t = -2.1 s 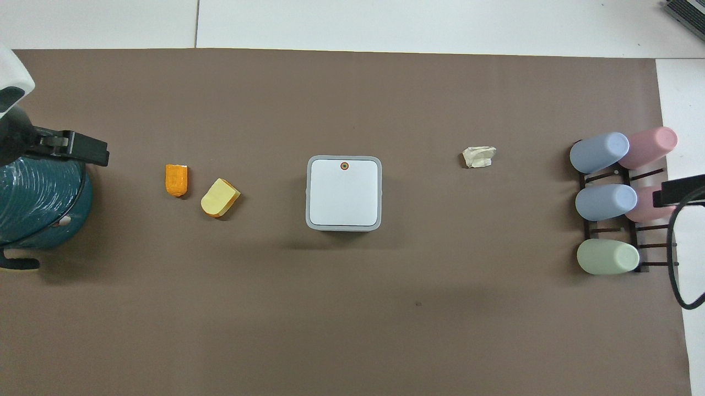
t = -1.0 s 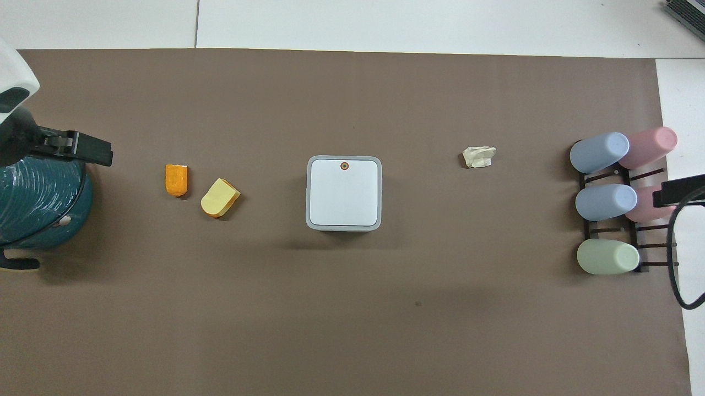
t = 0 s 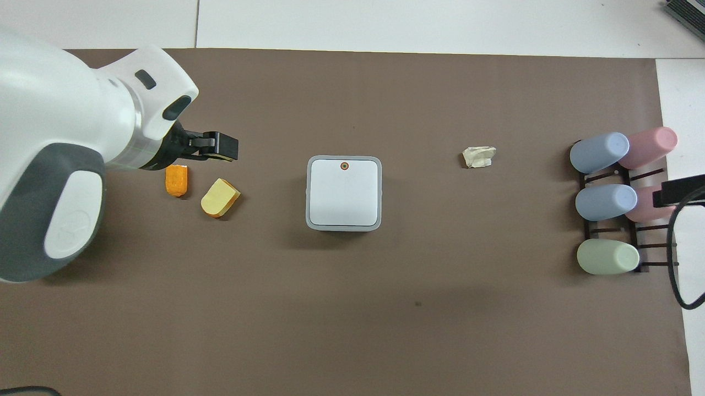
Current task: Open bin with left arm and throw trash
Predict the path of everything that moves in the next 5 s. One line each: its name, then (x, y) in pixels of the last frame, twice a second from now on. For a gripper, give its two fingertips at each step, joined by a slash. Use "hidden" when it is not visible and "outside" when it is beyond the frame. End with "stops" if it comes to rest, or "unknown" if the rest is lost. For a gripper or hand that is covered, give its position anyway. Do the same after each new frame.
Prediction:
robot's left gripper: (227, 152)/(171, 151) (288, 152)/(263, 153) (307, 150)/(306, 150) (322, 151)/(321, 151) (340, 159)/(339, 159) (347, 162)/(347, 162) stops

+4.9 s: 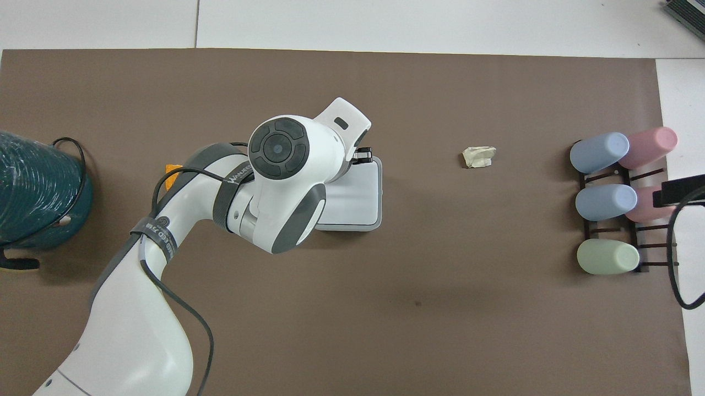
white bin lid: (344, 192) (344, 192) (344, 193) (344, 212) stops
robot's left gripper: (347, 157)/(347, 157) (346, 158)/(346, 158) (340, 155)/(340, 155) (333, 157)/(332, 157) (308, 155)/(308, 155) (186, 145)/(186, 145) (59, 153)/(58, 153) (61, 159)/(60, 159) (83, 172)/(79, 172) (103, 166)/(53, 164) (110, 159)/(46, 156)
robot's right gripper: outside/(663, 198) outside/(663, 198) outside/(663, 198) outside/(662, 198) (681, 181)/(619, 181) (622, 175)/(569, 173) (570, 163)/(526, 149) (512, 162)/(476, 144) (500, 158)/(468, 142) (484, 154)/(477, 151) (492, 144)/(490, 144)

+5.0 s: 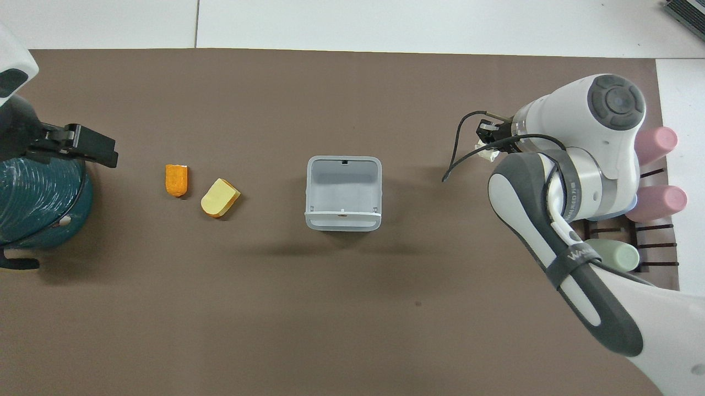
crumpled white paper: (488, 151) (456, 162) (391, 172) (356, 181) (343, 187) (344, 208) stops
robot's left gripper: (110, 159)/(46, 156) (110, 157)/(47, 154) (110, 155)/(47, 153) (135, 154)/(80, 151) (167, 158)/(119, 155) (172, 158)/(125, 154) (197, 164)/(153, 156) (228, 183)/(189, 171) (233, 192)/(197, 178) (235, 194)/(206, 182) (221, 184)/(217, 182)
robot's right gripper: (491, 145)/(489, 144) (467, 156)/(465, 155) (388, 167)/(386, 166) (362, 177)/(361, 176) (348, 183)/(345, 181) (364, 191)/(332, 173) (413, 159)/(373, 142) (517, 132)/(470, 124) (604, 152)/(550, 142) (639, 170)/(579, 161) (664, 179)/(602, 169)

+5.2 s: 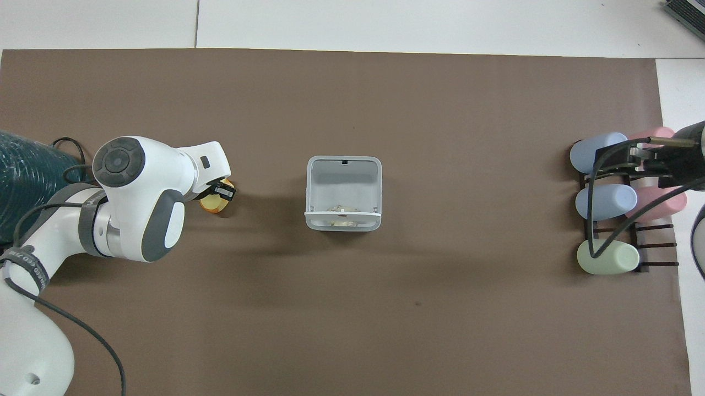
yellow bread piece: (217, 196) (256, 182) (278, 184) (316, 191) (339, 195) hidden hidden (326, 187) stops
robot's left gripper: (214, 172)/(210, 171) (257, 164)/(254, 163) (301, 174)/(297, 174) (338, 174)/(334, 175) (342, 184)/(337, 185) (358, 177)/(322, 186) (304, 146)/(266, 157) (184, 131)/(148, 136) (179, 158)/(145, 159) (187, 173)/(155, 174) (188, 178)/(166, 178)
robot's right gripper: (668, 179)/(606, 169) (670, 180)/(608, 169) (672, 179)/(610, 171) (702, 187)/(638, 177) (694, 187)/(630, 178) (694, 187)/(630, 178) (701, 188)/(637, 178) outside/(656, 180) outside/(669, 184) stops

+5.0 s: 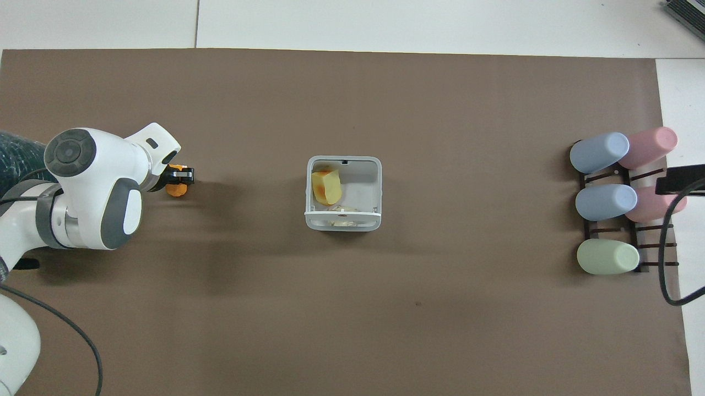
orange food piece: (176, 179) (174, 166) (211, 169) (313, 183) (331, 188) (354, 191) stops
robot's left gripper: (188, 178)/(167, 178) (184, 163)/(167, 163) (253, 156)/(234, 159) (322, 175)/(303, 181) (352, 181)/(334, 188) (360, 181)/(330, 192) (340, 165)/(307, 179) (246, 141)/(206, 152) (132, 147)/(85, 152) (111, 167)/(57, 169) (129, 162)/(66, 163)
robot's right gripper: outside/(667, 185) outside/(667, 185) outside/(667, 185) outside/(655, 187) (689, 185)/(626, 179) (676, 178)/(615, 173) (667, 181)/(607, 177) stops

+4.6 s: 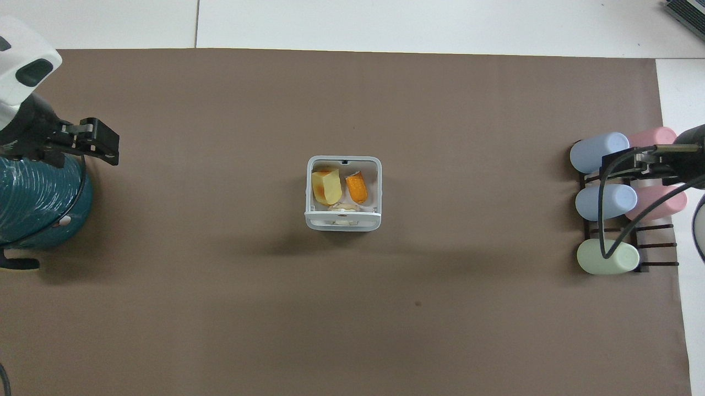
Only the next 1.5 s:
robot's left gripper: (116, 172)/(61, 174) (130, 161)/(67, 161) (130, 154)/(67, 152) (130, 153)/(67, 152)

